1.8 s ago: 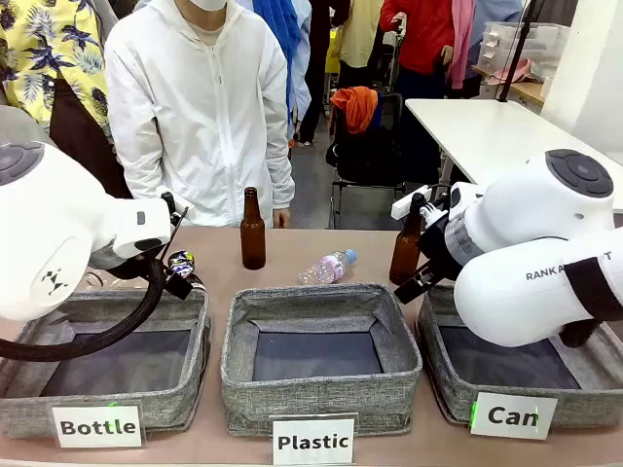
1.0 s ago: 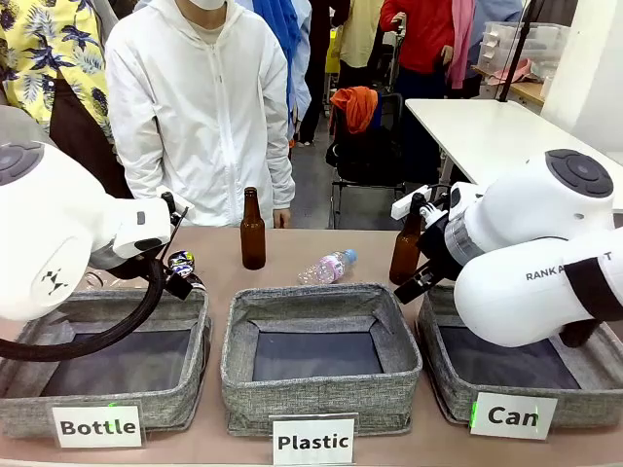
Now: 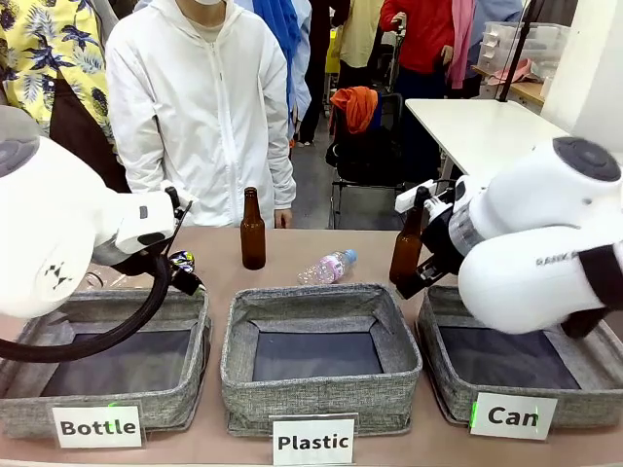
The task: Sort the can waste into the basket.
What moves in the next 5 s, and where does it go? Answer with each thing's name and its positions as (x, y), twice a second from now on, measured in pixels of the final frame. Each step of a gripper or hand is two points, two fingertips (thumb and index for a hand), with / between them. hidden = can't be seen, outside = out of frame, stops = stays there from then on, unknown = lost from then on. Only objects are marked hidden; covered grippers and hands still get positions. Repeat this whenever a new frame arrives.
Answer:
brown glass bottle: (406, 248) (406, 248) (406, 248) (406, 248) (406, 248) (406, 248) (406, 248) (399, 239) (389, 229) (307, 187) (253, 169)
hand on the left: outside outside outside outside outside outside outside outside outside (232, 206)/(237, 222) (245, 158)/(253, 184)
hand on the right: (277, 227)/(285, 232) (278, 227)/(286, 232) (278, 227)/(285, 232) (277, 227)/(285, 232) (278, 227)/(286, 232) (313, 223)/(322, 230) (356, 218)/(367, 227) (379, 211)/(389, 223) (397, 203)/(405, 218) (315, 168)/(308, 184) (272, 161)/(256, 179)
robot's left gripper: (195, 292)/(161, 270) (199, 265)/(168, 262) outside/(5, 221) outside outside outside stops
robot's right gripper: (434, 270)/(400, 292) (460, 251)/(423, 246) (595, 225)/(583, 188) outside outside outside (613, 249)/(573, 217) (553, 236)/(510, 215) outside outside outside

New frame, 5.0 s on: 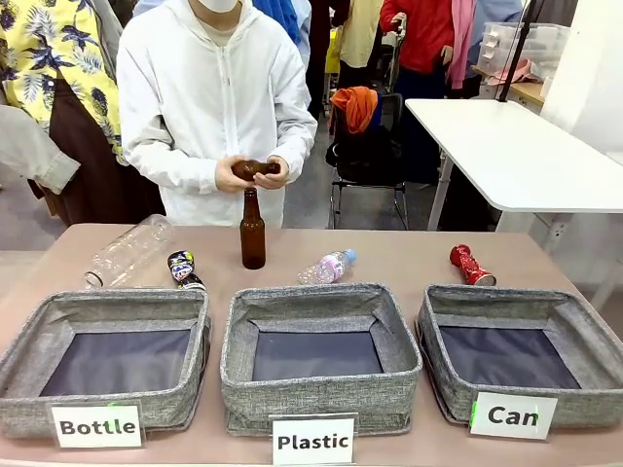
brown glass bottle: (253, 169) (171, 178) (148, 288) (152, 354) (171, 354) stops
small plastic bottle with pink label: (327, 269) (327, 269) (327, 269) (327, 269) (327, 269) (327, 269) (327, 269) (327, 269) (327, 269) (324, 267) (323, 250)
crushed red can: (472, 268) (472, 268) (472, 268) (472, 268) (472, 268) (472, 268) (472, 269) (472, 270) (474, 266) (482, 249) (496, 245)
hand on the left: (245, 158)/(253, 184) (166, 159)/(186, 194) (141, 268)/(126, 301) (143, 263)/(128, 287) (188, 182)/(196, 197) (218, 173)/(228, 184) (223, 176)/(232, 186) (228, 179)/(237, 189) (228, 180)/(236, 191) stops
hand on the right: (272, 161)/(256, 179) (278, 218)/(290, 228) outside (270, 226)/(275, 231) (267, 225)/(273, 231) (266, 225)/(272, 231) (271, 225)/(279, 231) (276, 226)/(286, 232) (300, 237)/(314, 240) (315, 249)/(335, 256) (312, 237)/(338, 249)
robot's right gripper: outside (549, 241)/(504, 226) (511, 239)/(468, 235) (499, 248)/(458, 246) (493, 256)/(452, 254) (481, 268)/(442, 266) (478, 271)/(452, 269) (471, 273)/(458, 272) (474, 274)/(455, 272) (487, 245)/(468, 244) (486, 247)/(473, 252)

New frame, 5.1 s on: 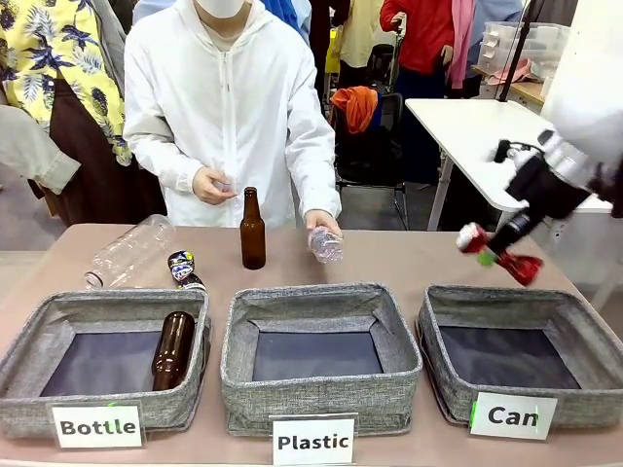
brown glass bottle: (252, 233) (252, 233) (252, 233) (252, 233) (252, 233) (252, 233) (252, 233) (252, 233) (252, 233) (253, 231) (210, 234)
small plastic bottle with pink label: (325, 243) (319, 293) (330, 345) (338, 357) stops
crushed red can: (499, 254) (545, 315) (533, 326) (499, 354) stops
hand on the left: (229, 182)/(237, 195) (211, 180)/(216, 193) (213, 180)/(218, 192) (221, 178)/(229, 191) (209, 184)/(216, 196) (209, 186)/(217, 198) (215, 187)/(222, 198) (222, 195)/(227, 205) (236, 213)/(244, 234) (248, 220)/(255, 250) (217, 218)/(206, 252)
hand on the right: (311, 230)/(338, 240) (306, 256)/(331, 278) (319, 227)/(330, 247) (291, 220)/(300, 225) (267, 225)/(272, 231) (269, 226)/(275, 231) (272, 228)/(279, 233) (278, 229)/(285, 233) (285, 229)/(290, 234) stops
robot's left gripper: outside outside outside outside outside outside outside outside outside (104, 196)/(83, 239) (129, 216)/(93, 241)
robot's right gripper: (493, 262)/(484, 268) (529, 319)/(537, 331) (529, 307)/(540, 324) (526, 294)/(537, 316) (524, 274)/(509, 261) (516, 240)/(513, 192) (513, 249)/(507, 202) stops

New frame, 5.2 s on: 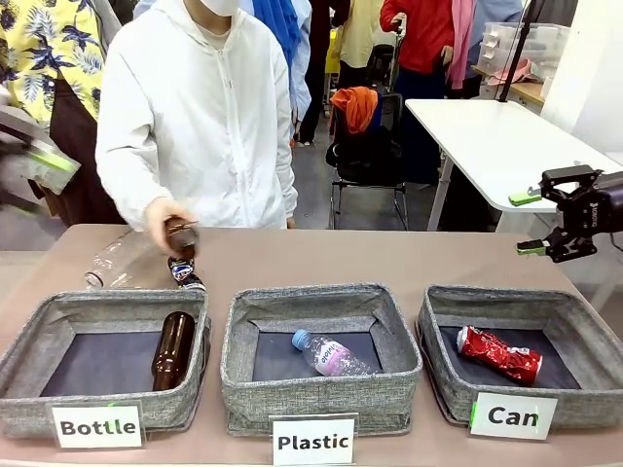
brown glass bottle: (181, 238) (98, 325) (123, 346) (137, 348) stops
small plastic bottle with pink label: (335, 358) (335, 358) (335, 358) (335, 358) (335, 358) (335, 358) (335, 358) (335, 358) (335, 358) (341, 354) (349, 349)
large clear plastic bottle: (130, 253) (130, 253) (130, 253) (130, 253) (130, 253) (130, 253) (130, 253) (130, 251) (130, 245) (174, 272) (229, 306)
hand on the left: (195, 220)/(175, 256) (122, 295)/(79, 329) (132, 253)/(116, 274) (162, 202)/(162, 216) (193, 184)/(195, 195) (210, 174)/(214, 182) (191, 184)/(190, 192) (164, 204)/(145, 216) (160, 220)/(113, 233) (195, 243)/(151, 257) (239, 267)/(208, 283)
hand on the right: (288, 228)/(292, 233) (286, 224)/(289, 232) (281, 224)/(284, 232) (275, 225)/(279, 232) (271, 226)/(276, 232) (267, 227)/(274, 232) (269, 228)/(277, 233) (278, 227)/(286, 232) (284, 227)/(292, 232) (283, 226)/(290, 231) (281, 224)/(285, 231)
robot's left gripper: (58, 169)/(37, 210) outside outside outside (53, 202)/(22, 235) (116, 261)/(74, 264) (118, 261)/(78, 264) (133, 256)/(97, 256) (109, 217)/(69, 221) outside outside

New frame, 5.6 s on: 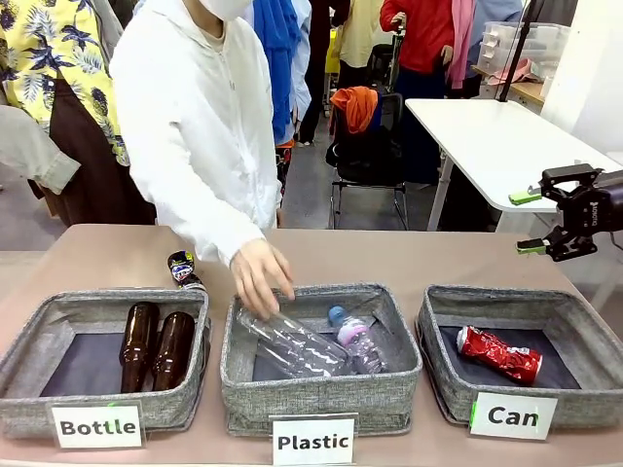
hand on the left: (292, 297)/(275, 313) (262, 222)/(260, 234) (240, 179)/(247, 187) (233, 181)/(241, 190) (236, 181)/(244, 191) (244, 181)/(253, 192) outside outside outside outside outside
robot's left gripper: outside (54, 234)/(14, 244) (102, 240)/(65, 243) (149, 268)/(119, 259) (173, 274)/(142, 262) (193, 273)/(158, 264) (193, 279)/(157, 269) (202, 271)/(164, 267) (213, 260)/(172, 263) (209, 260)/(166, 266) (209, 265)/(166, 277)

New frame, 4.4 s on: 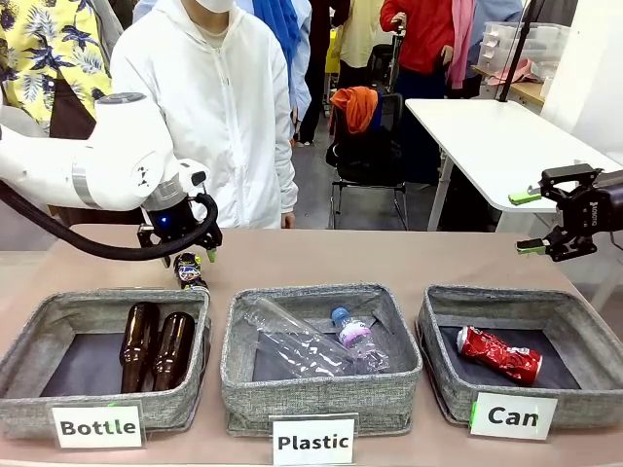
crushed black patterned can: (192, 275) (192, 276) (193, 276) (193, 272) (193, 264) (194, 256) (175, 252) (129, 271) (126, 277) (239, 239) (375, 204)
robot's left gripper: (212, 260)/(170, 264) (208, 264)/(166, 277) (208, 276)/(167, 288) (205, 283)/(190, 288) (198, 284)/(195, 285) (198, 282)/(197, 282) (191, 234)/(191, 234) (147, 297)/(147, 297) (140, 307)/(140, 307) (265, 251)/(265, 251) (432, 237)/(432, 237)
robot's right gripper: (516, 247)/(510, 201) (516, 247)/(510, 201) (516, 247)/(510, 201) (516, 247)/(510, 201) (516, 247)/(510, 201) (516, 247)/(510, 201) (516, 247)/(510, 201) (516, 247)/(510, 201) (516, 247)/(510, 201) (572, 252)/(565, 201) outside

